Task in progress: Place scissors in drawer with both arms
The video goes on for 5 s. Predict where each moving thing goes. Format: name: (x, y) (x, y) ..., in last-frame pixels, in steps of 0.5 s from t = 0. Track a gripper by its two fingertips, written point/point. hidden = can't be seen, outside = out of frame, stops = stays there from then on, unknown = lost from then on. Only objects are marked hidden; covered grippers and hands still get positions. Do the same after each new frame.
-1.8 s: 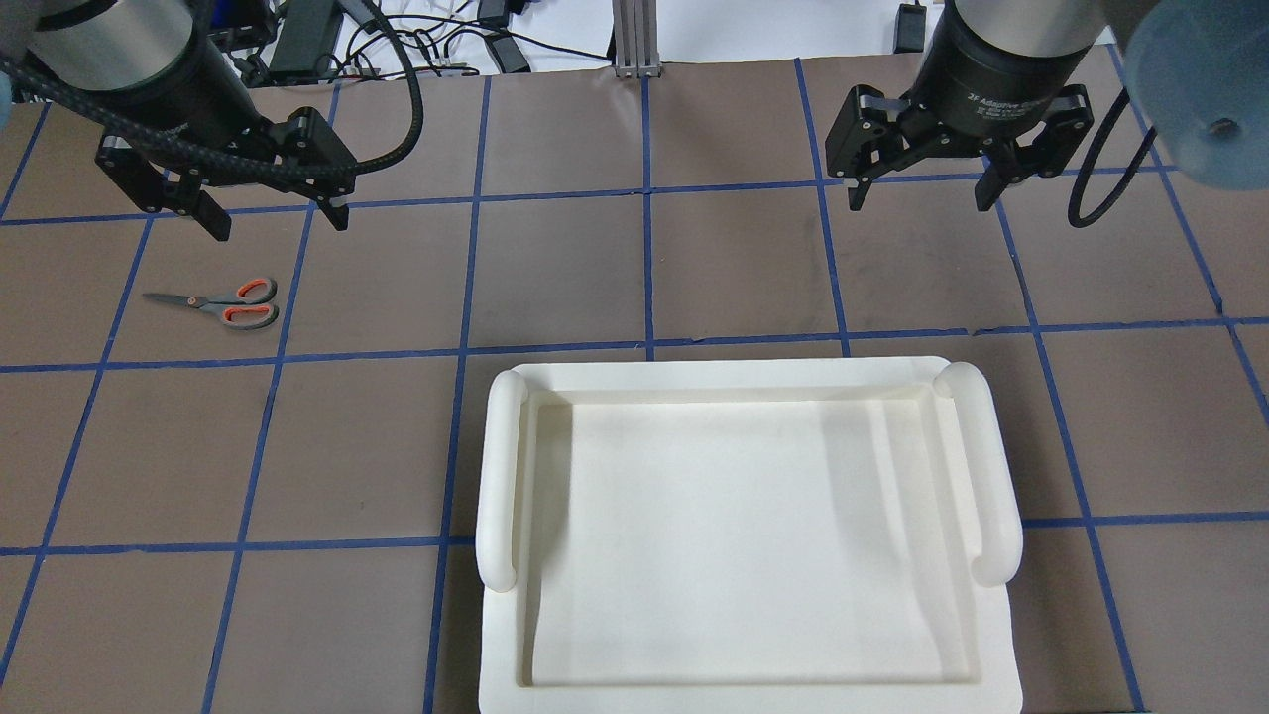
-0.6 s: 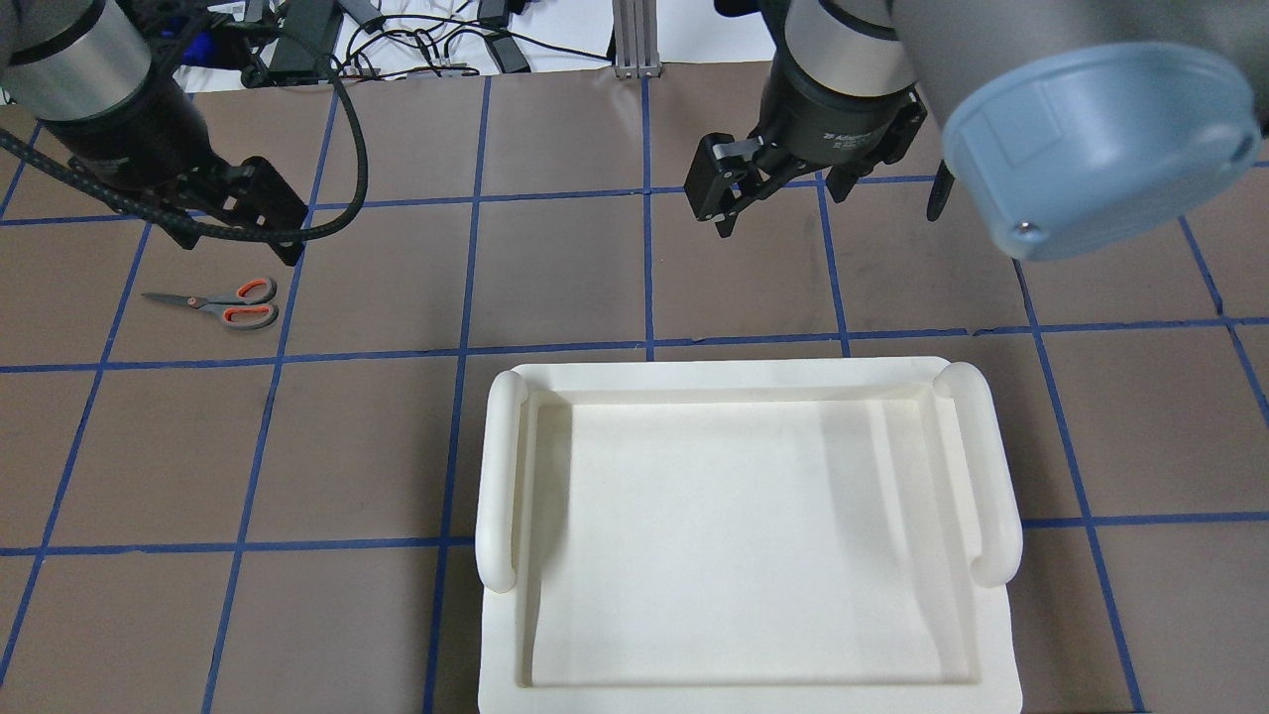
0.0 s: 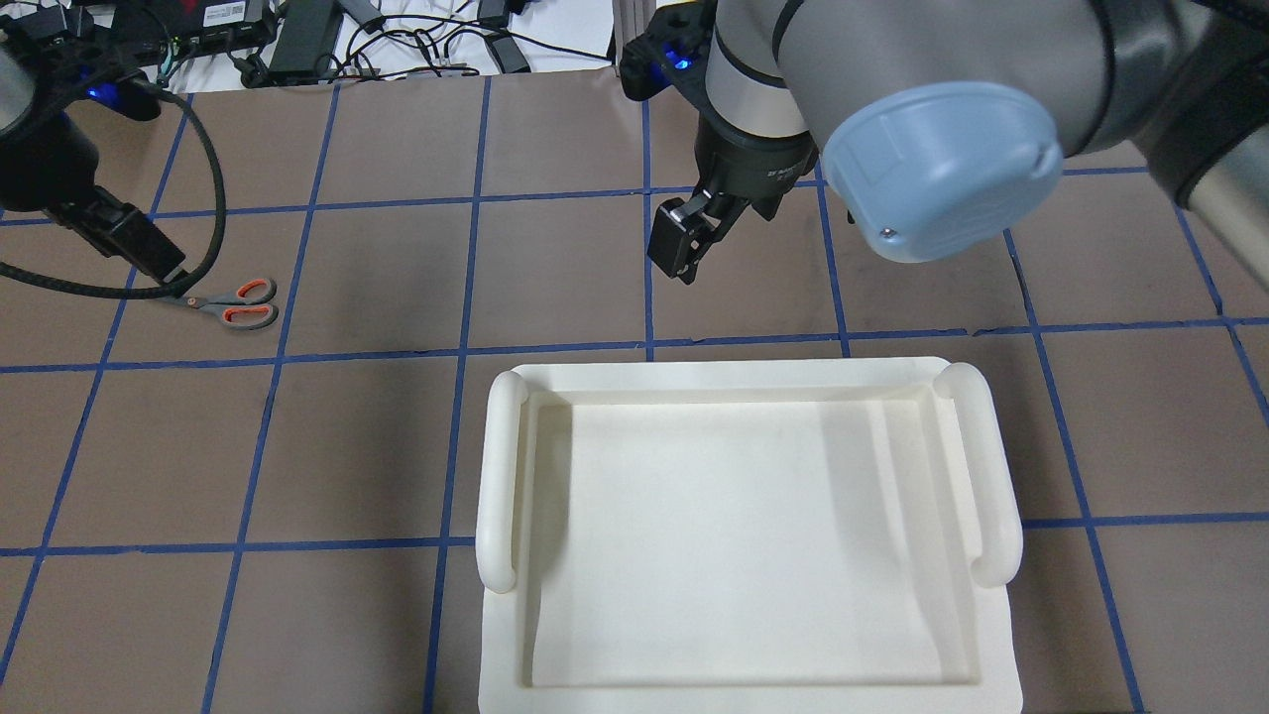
robot's left gripper: (106, 258)/(164, 299) (94, 281)/(120, 333) (113, 289)/(126, 342) (138, 289)/(137, 346) (164, 284)/(148, 342) (179, 283)/(159, 338) (183, 286)/(166, 333) (194, 291)/(180, 332) (203, 289)/(190, 335) stops
robot's right gripper: (689, 287)/(748, 221) (699, 313)/(710, 244) (715, 342)/(703, 288) (723, 369)/(708, 321) (727, 389)/(714, 343) (725, 387)/(713, 341) (720, 388)/(712, 342) (723, 396)/(715, 350) (726, 414)/(718, 369) (725, 405)/(717, 364) (726, 396)/(715, 344)

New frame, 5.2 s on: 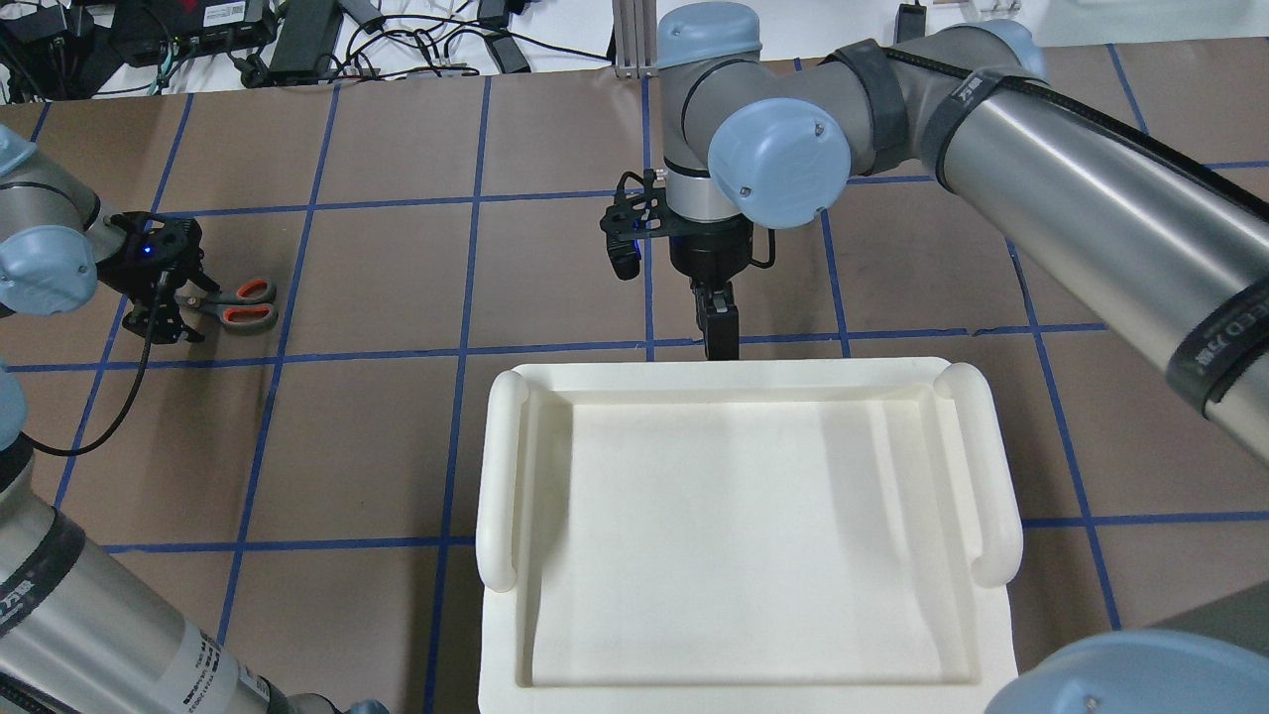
robot's left gripper: (214, 292)/(200, 341) (220, 295)/(208, 339) (223, 305)/(215, 333) (222, 308)/(215, 330) (222, 308)/(216, 330) (223, 309)/(217, 331) (223, 310)/(217, 332) (222, 308)/(215, 331) (221, 305)/(214, 327) (221, 301)/(214, 323) (229, 285)/(221, 308)
robot's right gripper: (721, 381)/(710, 326) (729, 376)/(718, 325) (720, 383)/(710, 338) (727, 392)/(716, 353) (723, 380)/(711, 341) (727, 393)/(716, 358) (726, 403)/(716, 369) (723, 405)/(714, 376) (719, 393)/(713, 371) (714, 370)/(709, 349) (707, 347)/(701, 328)

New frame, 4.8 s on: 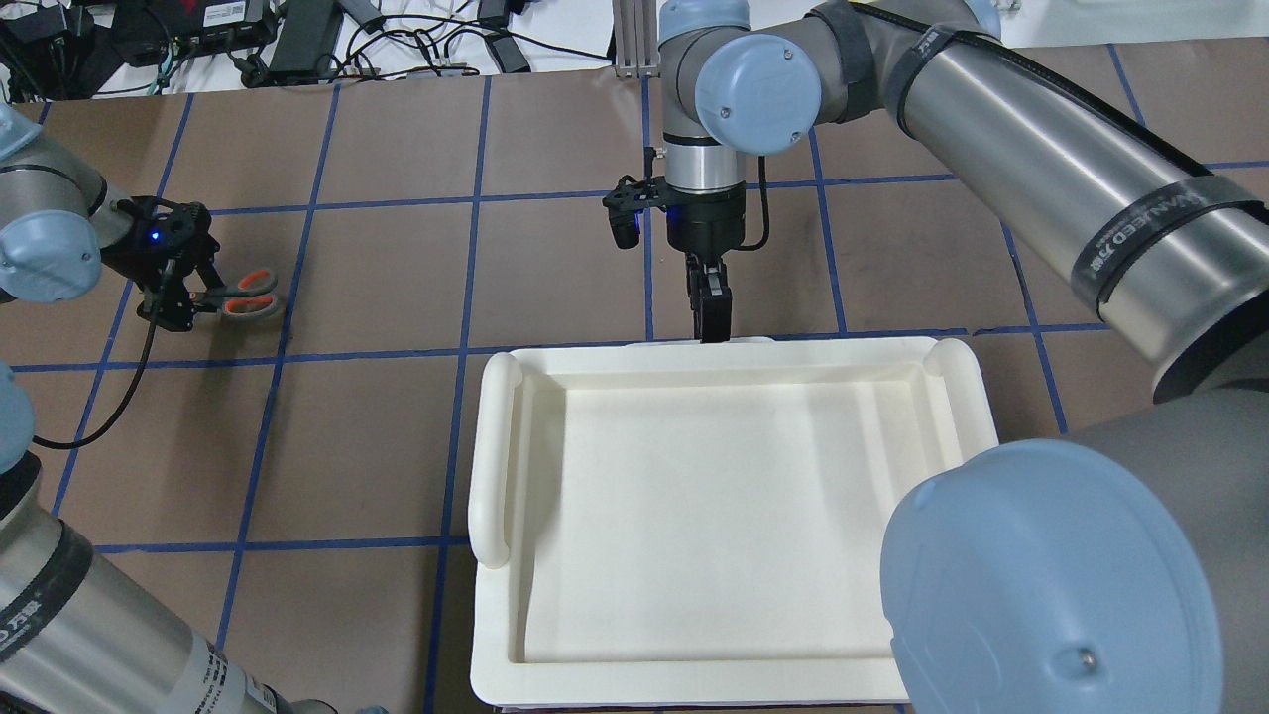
orange-handled scissors: (218, 299) (220, 284) (224, 266) (229, 248) (234, 231) (241, 223) (261, 227) (291, 232) (341, 236) (403, 241) (489, 249)
wooden drawer with white handle: (704, 434) (700, 413) (700, 395) (700, 377) (700, 360) (704, 344) stops
robot's left gripper: (226, 292)/(219, 315) (230, 277)/(222, 300) (226, 271)/(217, 294) (231, 257)/(221, 282) (242, 227)/(229, 253) (247, 217)/(230, 246) (263, 220)/(244, 251) (293, 226)/(274, 256) (327, 228)/(310, 259) (390, 240)/(376, 270) (481, 249)/(472, 280)
robot's right gripper: (711, 359)/(705, 339) (704, 336)/(699, 317) (706, 319)/(701, 301) (703, 302)/(699, 286) (700, 282)/(696, 266) (705, 265)/(701, 246) (707, 250)/(702, 227) (713, 218)/(702, 166) (761, 173)/(754, 104) (869, 196)/(886, 109) (869, 214)/(949, 146)

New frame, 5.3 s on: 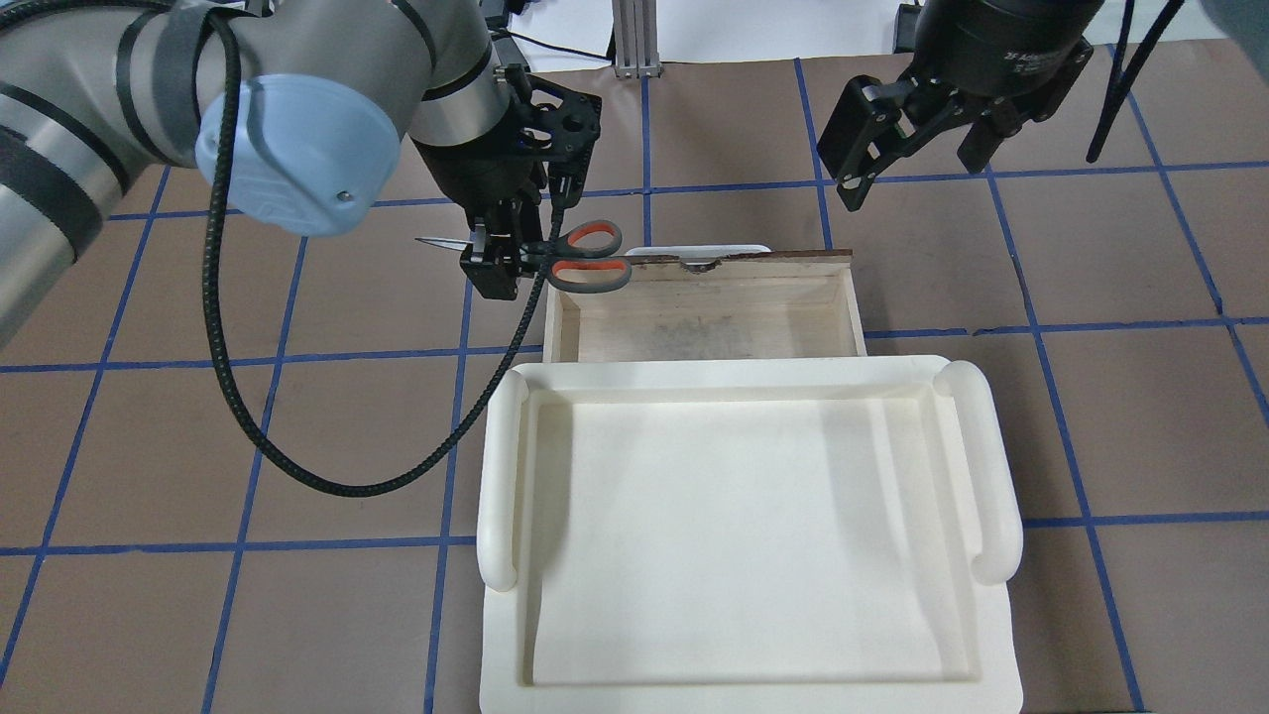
orange-handled scissors: (539, 254) (608, 271) (643, 278) (664, 296) (684, 313) (695, 331) (695, 348) stops
robot's left gripper: (533, 252)/(525, 283) (603, 270)/(597, 300) (641, 276)/(637, 306) (667, 293)/(665, 322) (680, 311)/(678, 340) (685, 326)/(684, 355) (689, 345)/(687, 374) (692, 336)/(689, 383) (679, 298)/(678, 368) (592, 238)/(599, 309) (479, 216)/(492, 289)
robot's right gripper: (850, 197)/(962, 165) (844, 182)/(968, 187) (842, 180)/(965, 189) (839, 184)/(962, 193) (845, 186)/(969, 195) (847, 185)/(971, 193) (846, 185)/(970, 192) (845, 185)/(969, 193) (845, 185)/(969, 192) (850, 184)/(973, 189) (855, 185)/(979, 187)

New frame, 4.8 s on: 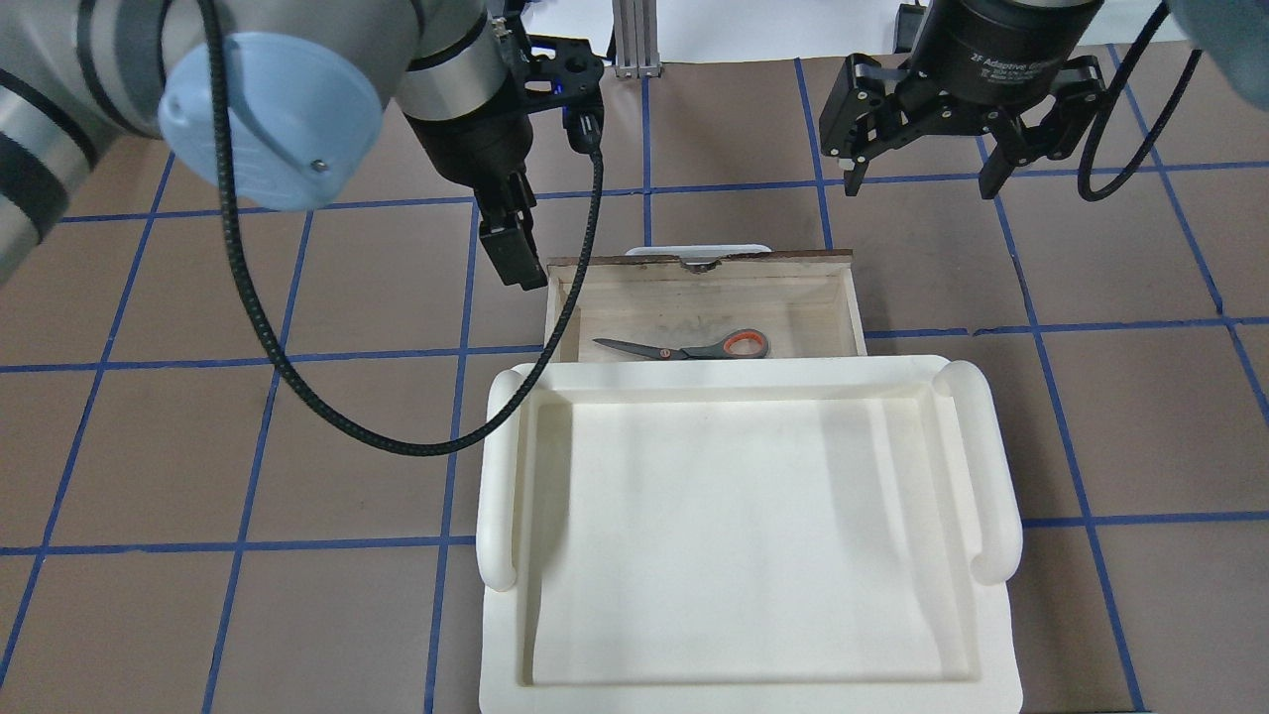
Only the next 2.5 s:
robot's left gripper: (528, 213)/(538, 285) (423, 208)/(453, 278) (364, 201)/(438, 243) (320, 214)/(412, 231) (314, 224)/(410, 236) (305, 226)/(410, 234)

